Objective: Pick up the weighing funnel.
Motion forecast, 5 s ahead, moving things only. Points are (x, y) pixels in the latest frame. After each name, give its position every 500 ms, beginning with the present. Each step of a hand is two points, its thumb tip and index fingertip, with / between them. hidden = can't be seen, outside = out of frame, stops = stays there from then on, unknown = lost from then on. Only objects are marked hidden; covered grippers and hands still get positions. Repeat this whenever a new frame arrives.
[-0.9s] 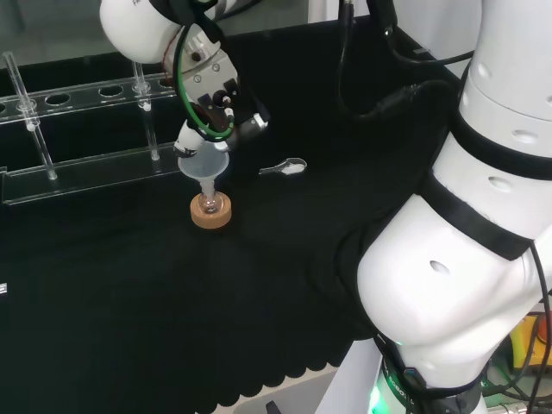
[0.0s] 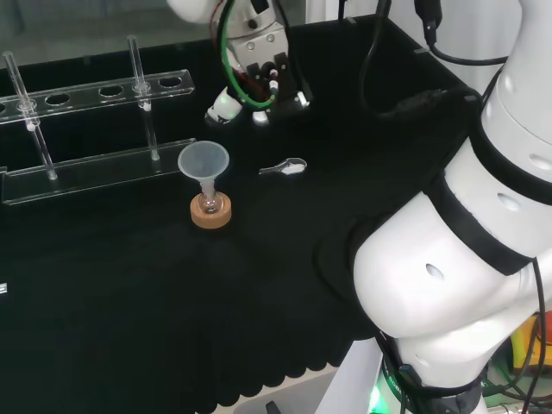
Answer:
robot hand: (210, 121)/(258, 120) (242, 118)/(286, 116) (264, 119)/(306, 116) (271, 138)/(310, 132) (276, 160)/(311, 151) (283, 168)/(317, 158) (292, 173)/(324, 163) (293, 176)/(324, 166) (289, 180)/(318, 170) (286, 182)/(315, 172) (291, 180)/(318, 170)

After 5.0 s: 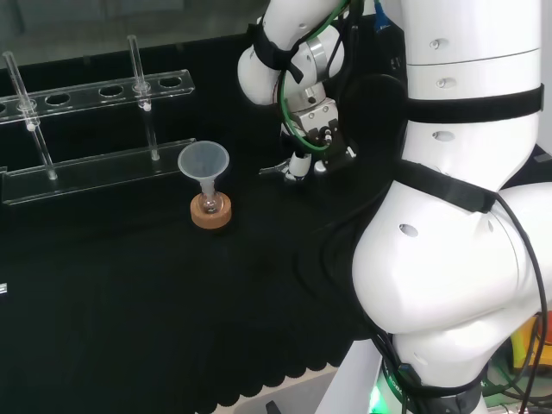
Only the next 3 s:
robot hand: (291, 180)/(318, 170) (296, 180)/(323, 168) (290, 181)/(317, 170) (294, 178)/(320, 168) (293, 178)/(317, 168) (290, 179)/(311, 169) (287, 180)/(306, 170)

